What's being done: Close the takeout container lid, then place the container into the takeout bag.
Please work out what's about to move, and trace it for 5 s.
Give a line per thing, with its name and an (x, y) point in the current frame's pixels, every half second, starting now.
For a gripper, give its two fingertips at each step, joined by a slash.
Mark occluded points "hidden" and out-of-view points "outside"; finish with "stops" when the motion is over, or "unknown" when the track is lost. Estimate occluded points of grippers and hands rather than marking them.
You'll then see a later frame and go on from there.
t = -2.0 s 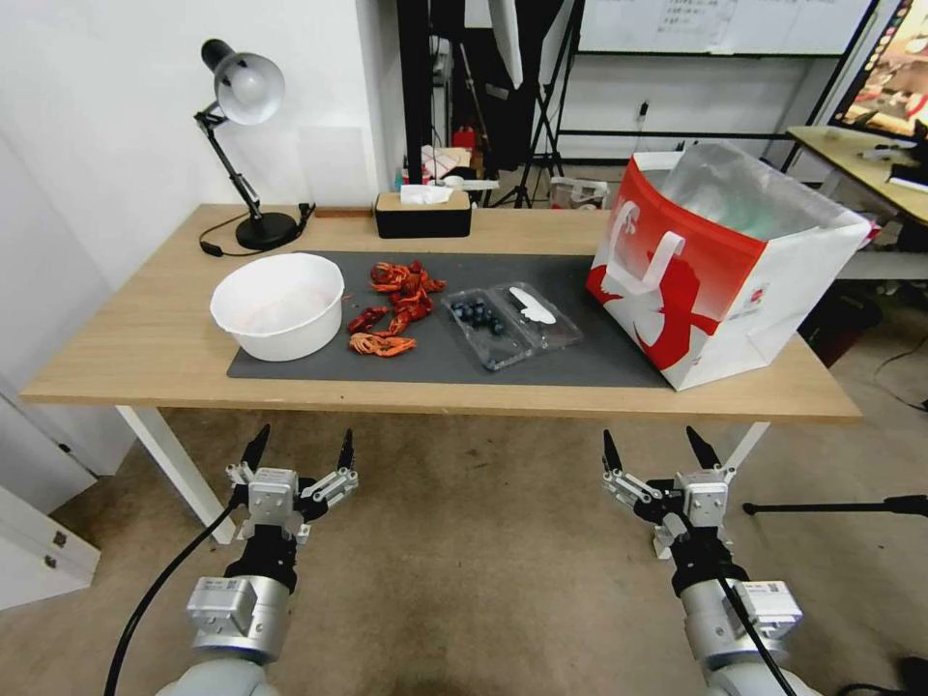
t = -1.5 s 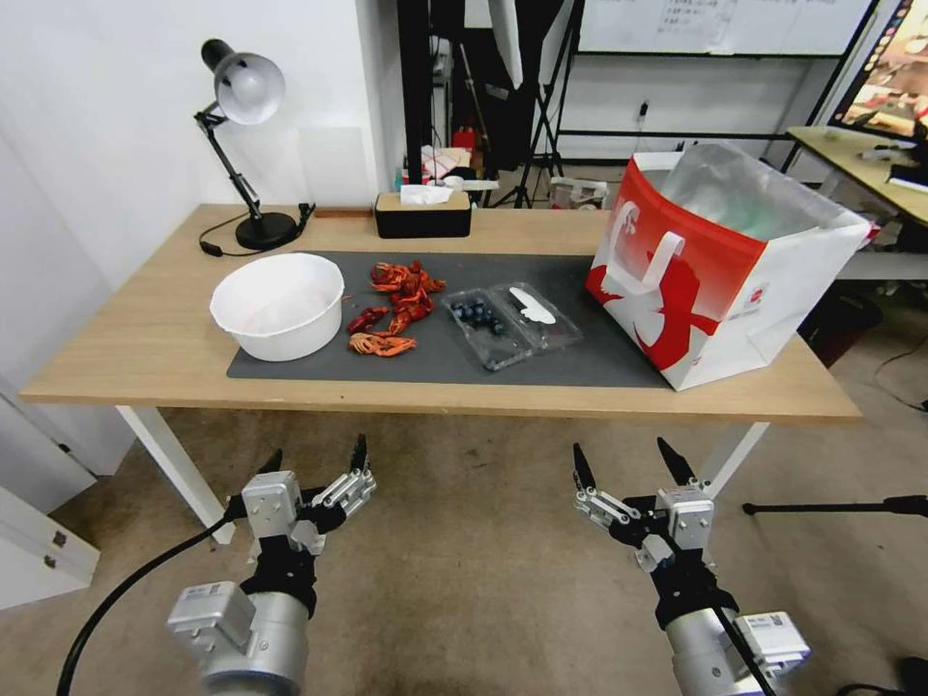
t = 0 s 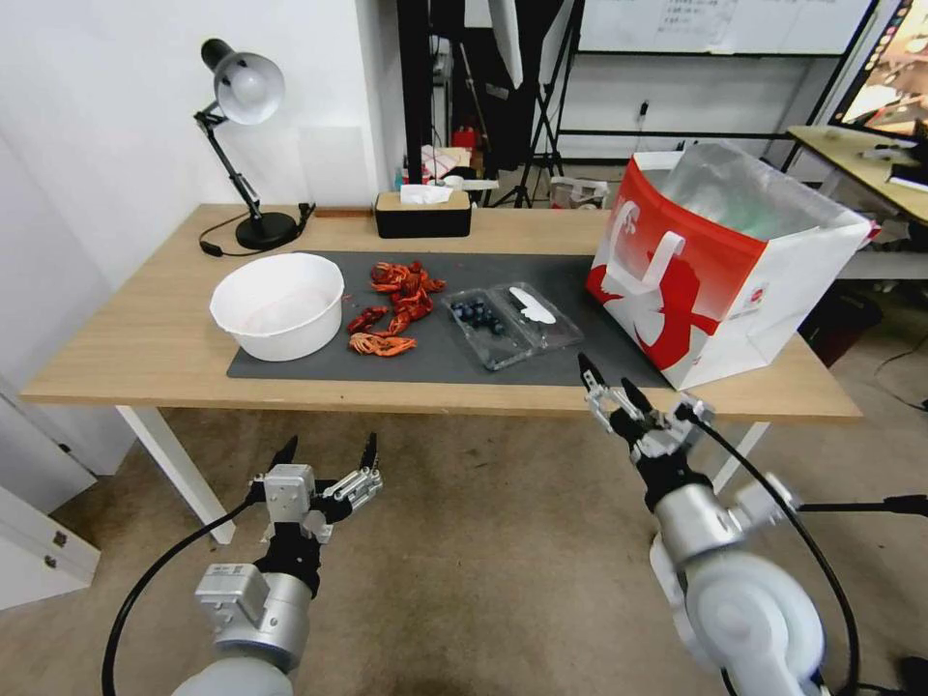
robot's left gripper: (300, 438)/(374, 434) (291, 445)/(365, 439) (284, 448)/(359, 442) (284, 450)/(358, 444) (283, 452)/(358, 446) (282, 456)/(356, 448) (279, 457)/(353, 449) (278, 457)/(353, 448) (282, 450)/(357, 443) (295, 449)/(368, 444) (298, 449)/(371, 445)
robot's right gripper: (622, 379)/(582, 355) (585, 360)/(546, 336) (528, 369)/(488, 341) (511, 372)/(470, 344) (499, 366)/(458, 338) (482, 357)/(441, 330) (465, 349)/(423, 322) (476, 361)/(432, 337) (599, 359)/(535, 359) (653, 411)/(578, 411) (653, 428)/(577, 427)

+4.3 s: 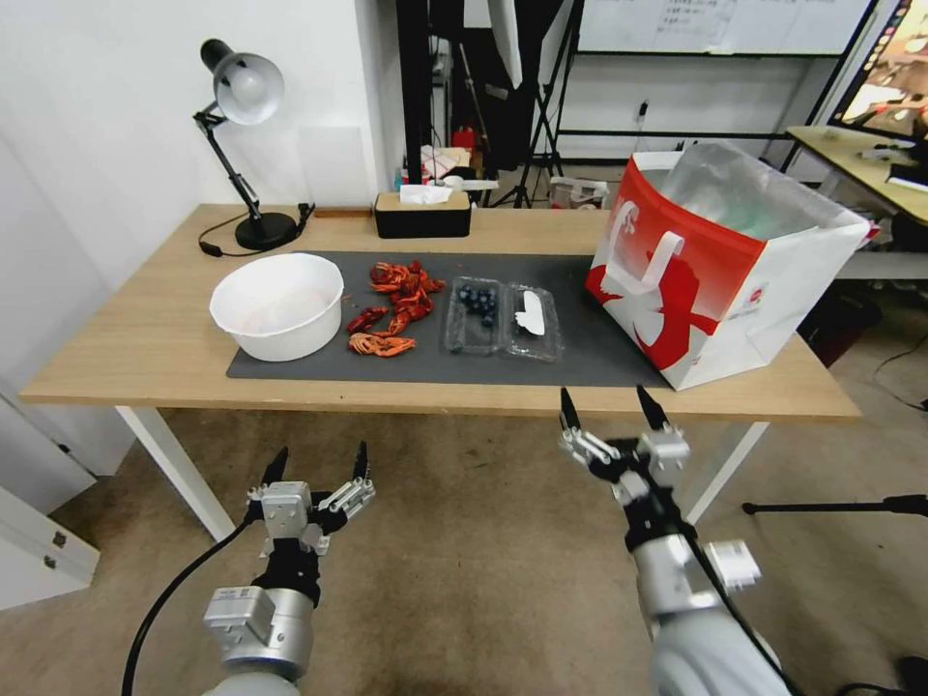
robot's right gripper: (636, 388)/(564, 390) (657, 427)/(581, 426) (646, 424)/(573, 424) (579, 384)/(538, 361) (522, 366)/(506, 320) (511, 364)/(499, 316) (516, 361)/(505, 313) (526, 358)/(516, 310) (528, 354)/(517, 307) (540, 336)/(527, 289) (553, 312)/(531, 269)

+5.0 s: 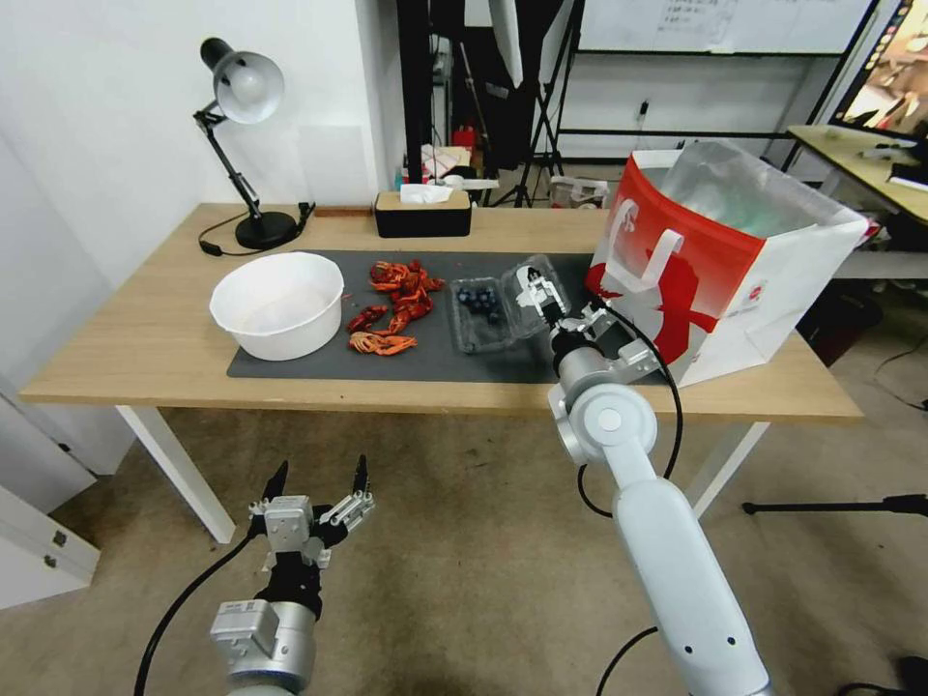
clear plastic blueberry container: (510, 306) (510, 306) (503, 307) (494, 306) (485, 303) (476, 302) stops
robot's right gripper: (553, 312)/(531, 269) (558, 309)/(525, 277) (546, 300)/(507, 277) (533, 291)/(492, 270) (518, 285)/(475, 271) (498, 283)/(454, 275) (480, 295)/(437, 289) (477, 305)/(437, 293) (479, 310)/(439, 293) (481, 305)/(438, 293) (476, 302)/(444, 294)

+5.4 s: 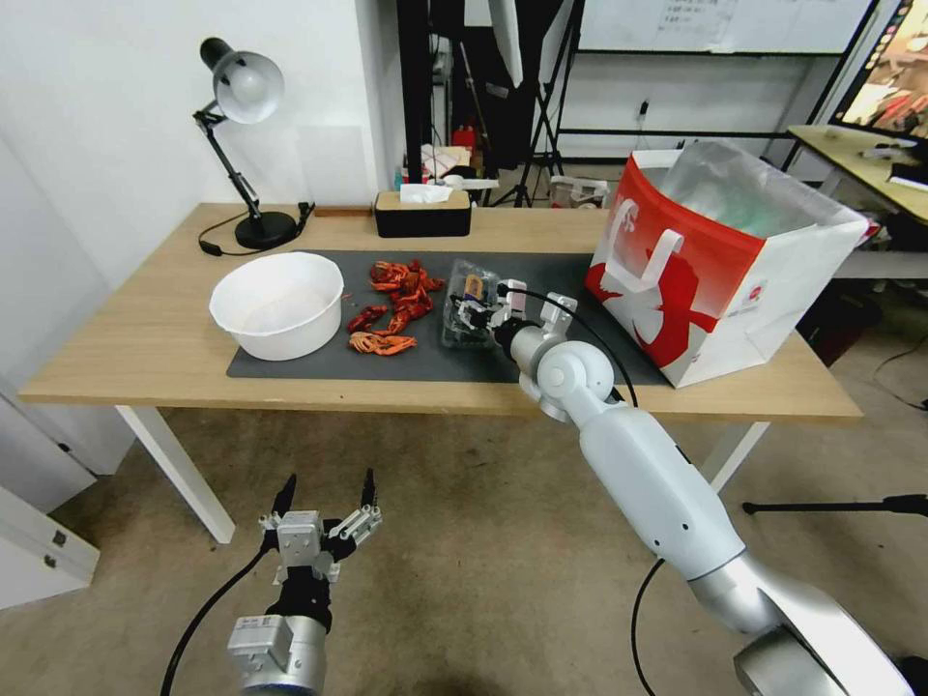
robot's left gripper: (299, 475)/(371, 470) (298, 466)/(370, 461) (301, 410)/(366, 398) (339, 359)/(387, 339) (382, 299)/(416, 266) (412, 287)/(449, 257) (449, 289)/(492, 265) (435, 293)/(480, 272) (429, 307)/(473, 283) (433, 312)/(476, 287) (432, 314)/(474, 289)
robot's right gripper: (467, 301)/(454, 298) (470, 306)/(469, 306) (474, 310)/(474, 310) (475, 313)/(475, 313) (473, 314)/(473, 314) (474, 315)/(474, 315) stops

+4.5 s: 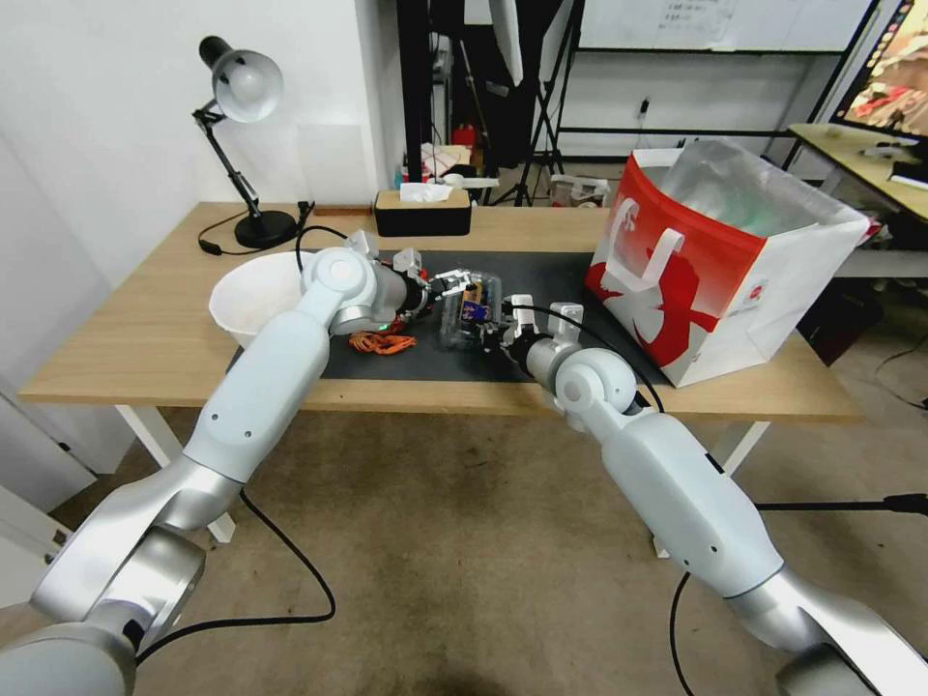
clear plastic blueberry container: (471, 310) (472, 310) (473, 310) (473, 310) (474, 310) (474, 311) (474, 312) (471, 313) (468, 315) (496, 242) (525, 169)
robot's left gripper: (433, 312)/(476, 287) (432, 314)/(474, 289) (434, 319)/(477, 295) (440, 323)/(483, 299) (451, 324)/(483, 306) (464, 321)/(472, 316) (467, 318)/(467, 317) (461, 316)/(462, 316) (460, 316)/(461, 315) (466, 290)/(467, 290) (515, 171)/(516, 170)
robot's right gripper: (474, 321)/(474, 321) (475, 322)/(474, 322) (477, 324)/(477, 324) (478, 324)/(478, 324) (478, 325)/(478, 325) (477, 326)/(477, 326) (492, 322)/(492, 322) (546, 324)/(546, 324) (578, 379)/(562, 381) (611, 409)/(561, 414) (612, 420)/(549, 425)

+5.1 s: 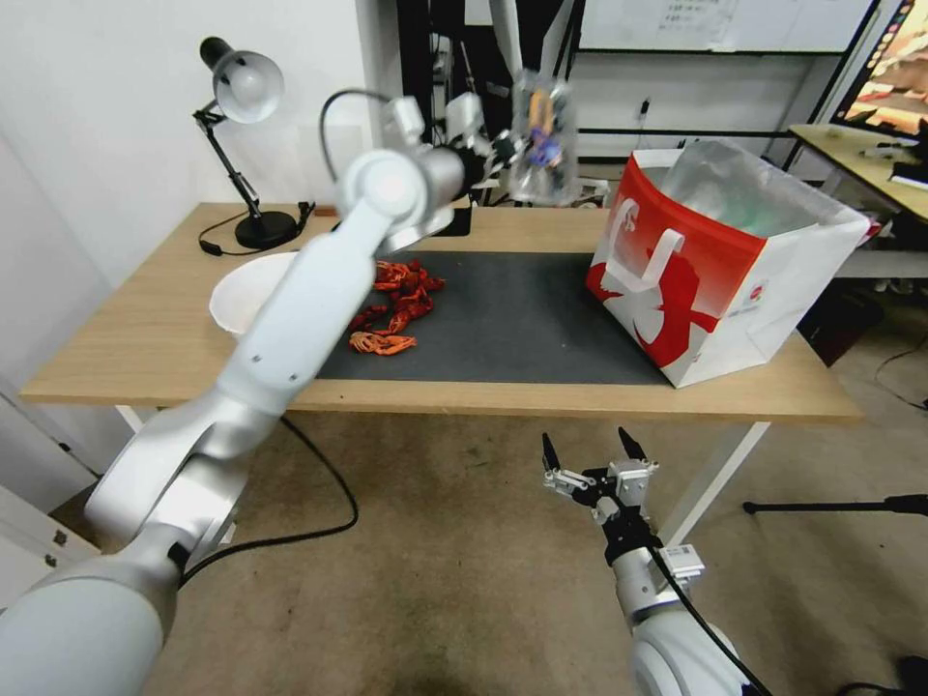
clear plastic blueberry container: (544, 139) (666, 64) (701, 109) hidden hidden hidden hidden hidden hidden hidden hidden
robot's left gripper: (529, 144)/(530, 144) (651, 60)/(652, 60) (682, 116)/(683, 116) (694, 127)/(714, 135) (685, 112)/(751, 132) (556, 159)/(622, 186) (415, 252)/(477, 274) (302, 343)/(372, 354) (280, 404)/(351, 402) (285, 423)/(355, 420) (286, 422)/(356, 420)
robot's right gripper: (611, 423)/(548, 429) (607, 435)/(544, 441) (608, 431)/(545, 436) (609, 429)/(546, 434) (608, 427)/(545, 432) (624, 422)/(558, 425) (646, 416)/(579, 417) (665, 411)/(596, 410) (654, 422)/(588, 422) (648, 427)/(582, 427) (648, 427)/(582, 427)

